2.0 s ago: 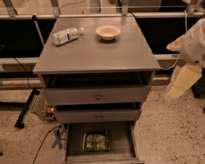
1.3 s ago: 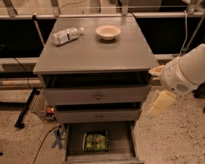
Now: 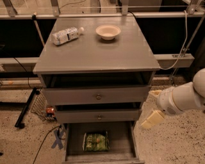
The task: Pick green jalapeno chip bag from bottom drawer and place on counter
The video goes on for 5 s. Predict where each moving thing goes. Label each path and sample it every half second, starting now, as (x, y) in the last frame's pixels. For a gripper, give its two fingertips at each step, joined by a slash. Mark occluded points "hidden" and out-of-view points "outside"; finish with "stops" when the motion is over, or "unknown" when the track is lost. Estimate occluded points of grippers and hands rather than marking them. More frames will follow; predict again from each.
robot gripper with yellow fingers: (141, 128)/(149, 93) (137, 130)/(147, 98) (133, 135)/(144, 106) (129, 140)/(140, 114) (124, 146)/(135, 122) (122, 146)/(133, 122) (119, 147)/(129, 123) (116, 149)/(127, 126) (114, 150)/(123, 128) (111, 150)/(121, 129) (111, 149)/(121, 129)

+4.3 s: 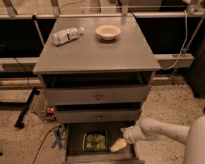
robot gripper with yellow fingers: (111, 150)/(120, 129) (111, 149)/(121, 129) (110, 148)/(119, 129) (107, 147)/(117, 129) (103, 147)/(114, 129) (102, 147)/(113, 129) (101, 148)/(111, 130) (97, 147)/(106, 130) (97, 146)/(105, 131) (98, 143)/(103, 134) (100, 140)/(101, 137)

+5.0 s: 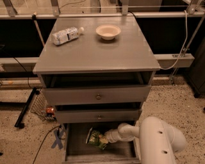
green jalapeno chip bag: (98, 139) (99, 138) (100, 137) (102, 136) (103, 135) (103, 135) (101, 135) (94, 137) (90, 137) (88, 135) (90, 127)
robot gripper with yellow fingers: (100, 140)/(101, 137) (101, 139)/(103, 137) (104, 139)/(105, 136) (106, 138)/(106, 135) (107, 137)/(108, 134) (107, 136)/(108, 133) (104, 136)/(105, 133) (99, 137)/(99, 133) (95, 136)/(95, 132) (94, 132)/(94, 129) (97, 124)/(96, 120)

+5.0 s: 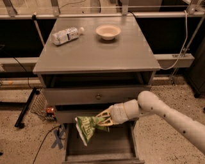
green jalapeno chip bag: (90, 127) (93, 117) (94, 114) (94, 105) (98, 93) (99, 86) (102, 80) (107, 65) (110, 52) (111, 44) (111, 43)
robot gripper with yellow fingers: (97, 124)/(96, 120) (100, 114)/(99, 110) (101, 111)/(100, 107) (102, 102)/(100, 98) (105, 89)/(103, 84) (107, 82)/(104, 78) (110, 76)/(106, 72) (115, 59)/(111, 55) (118, 47)/(113, 42) (119, 39)/(114, 34) (119, 37)/(114, 32)

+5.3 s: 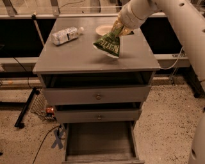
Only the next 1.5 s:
green jalapeno chip bag: (111, 42) (113, 43) (114, 45) (115, 45)
robot gripper with yellow fingers: (119, 36)/(114, 31) (123, 39)/(108, 27) (127, 43)/(103, 22) (130, 46)/(99, 19)

